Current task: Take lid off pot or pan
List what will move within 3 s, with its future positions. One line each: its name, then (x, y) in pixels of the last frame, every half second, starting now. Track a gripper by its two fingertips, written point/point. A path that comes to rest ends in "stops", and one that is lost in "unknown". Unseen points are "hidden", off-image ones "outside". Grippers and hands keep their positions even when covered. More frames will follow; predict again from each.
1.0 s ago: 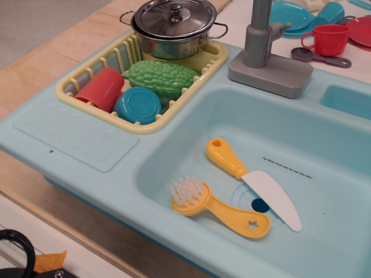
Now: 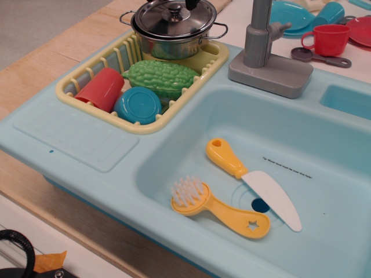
steel pot lid: (175, 17) (175, 17) (172, 17) (174, 5) (148, 24) (118, 50) (103, 79)
black robot gripper: (151, 2)/(191, 9) (153, 10)/(191, 18) (163, 16)/(178, 17) (165, 5)/(180, 6) (139, 24)/(157, 25) (110, 52)/(128, 53) (95, 83)/(113, 83)

